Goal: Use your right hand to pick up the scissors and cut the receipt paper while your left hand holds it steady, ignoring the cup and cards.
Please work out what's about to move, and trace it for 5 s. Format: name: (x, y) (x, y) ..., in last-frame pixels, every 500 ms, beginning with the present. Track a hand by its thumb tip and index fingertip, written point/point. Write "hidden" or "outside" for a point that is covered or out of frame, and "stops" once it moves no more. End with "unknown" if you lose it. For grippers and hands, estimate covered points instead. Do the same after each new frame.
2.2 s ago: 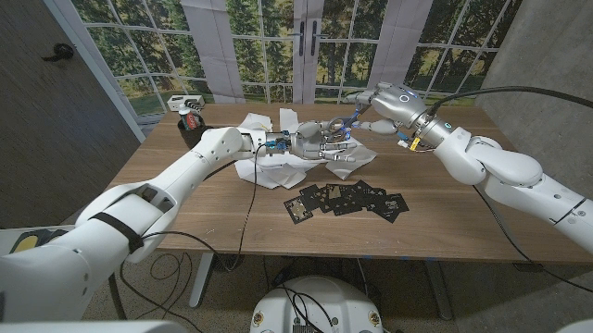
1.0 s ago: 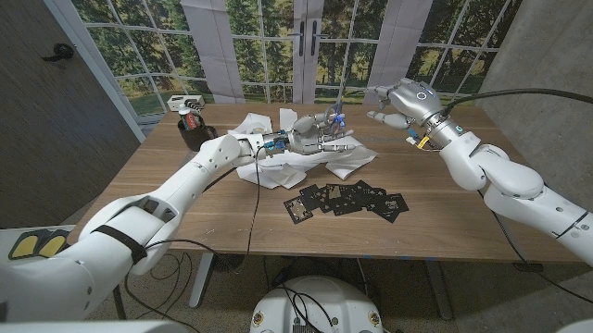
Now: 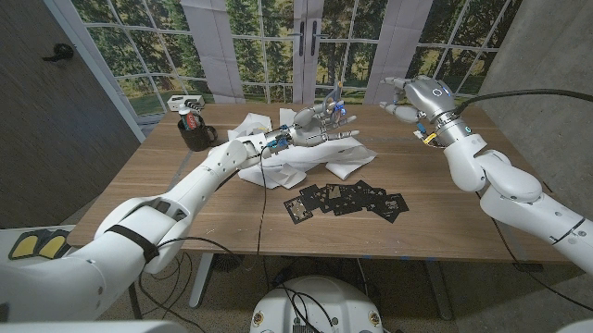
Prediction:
left hand: (332, 101)/(342, 107) (332, 99)/(343, 104) (333, 96)/(345, 101) (334, 94)/(346, 98) (334, 92)/(347, 96) (335, 90)/(349, 95) (334, 89)/(350, 96) (332, 89)/(351, 97) (332, 89)/(353, 98) stops

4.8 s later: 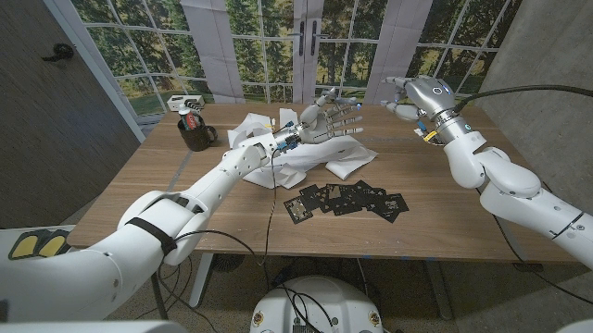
right hand: (381, 104)/(383, 80) (381, 102)/(383, 80) (381, 102)/(383, 78) (380, 101)/(382, 77) (380, 100)/(382, 76) (380, 99)/(381, 75) (378, 98)/(380, 75) (377, 97)/(379, 73) (375, 96)/(379, 72) stops

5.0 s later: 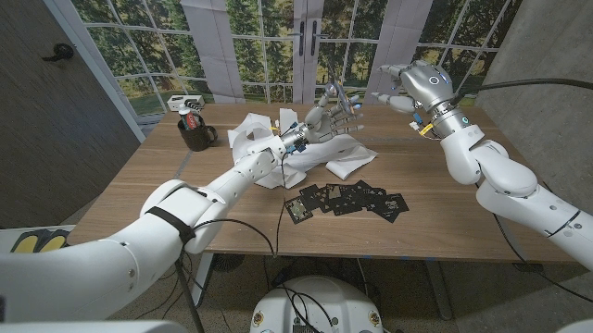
robot's right hand: (385, 91) (384, 89) (376, 78) (377, 77) (376, 78) (376, 78) (375, 77) (373, 78) (373, 78) (374, 76) (384, 85)

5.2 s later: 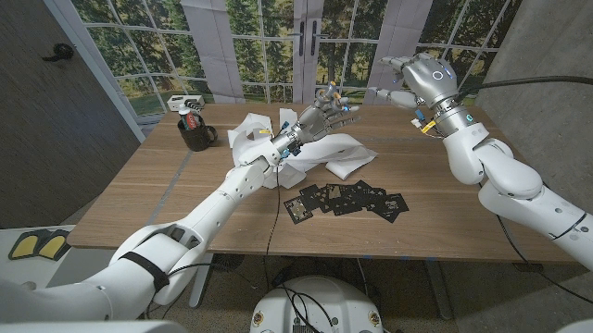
scissors: (335, 96) (330, 98) (322, 97) (312, 98) (303, 101) (294, 104) (288, 109) (281, 113) (274, 118) (272, 122) (279, 126)
left hand: (332, 87)/(347, 100) (327, 89)/(342, 105) (318, 90)/(335, 109) (308, 91)/(327, 111) (294, 91)/(315, 112) (282, 92)/(305, 113) (277, 95)/(299, 116) (271, 99)/(293, 120) (265, 104)/(285, 129) (265, 106)/(286, 135) (272, 109)/(292, 142)
right hand: (368, 89)/(380, 60) (368, 88)/(381, 57) (368, 87)/(381, 56) (362, 89)/(374, 57) (359, 90)/(371, 59) (357, 92)/(369, 60) (355, 92)/(368, 61) (354, 93)/(366, 61) (351, 93)/(362, 61) (348, 95)/(358, 65) (347, 103)/(355, 70)

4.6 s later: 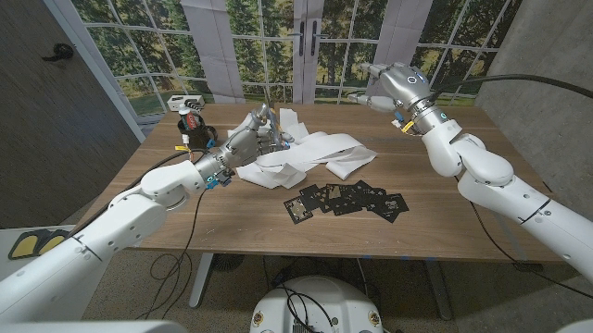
left hand: (265, 106)/(286, 136) (273, 110)/(292, 142) (273, 112)/(291, 145) (272, 112)/(290, 146) (272, 112)/(289, 146) (273, 111)/(290, 145) (275, 111)/(291, 144) stops
right hand: (347, 96)/(358, 66) (347, 104)/(354, 71) (345, 110)/(349, 75) (343, 114)/(344, 79) (342, 118)/(339, 83) (340, 122)/(335, 87) (338, 125)/(332, 92) (336, 128)/(330, 92) (335, 131)/(328, 94) (333, 135)/(326, 99) (333, 137)/(324, 104)

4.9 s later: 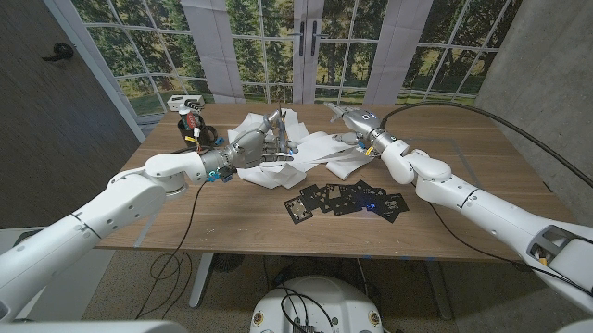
right hand: (333, 137)/(324, 104) (333, 140)/(324, 107) (333, 143)/(324, 110) (334, 146)/(324, 114) (334, 150)/(324, 118) (335, 153)/(325, 123) (337, 152)/(326, 125) (338, 150)/(327, 126) (338, 147)/(328, 127) (341, 141)/(330, 121) (347, 134)/(336, 112)

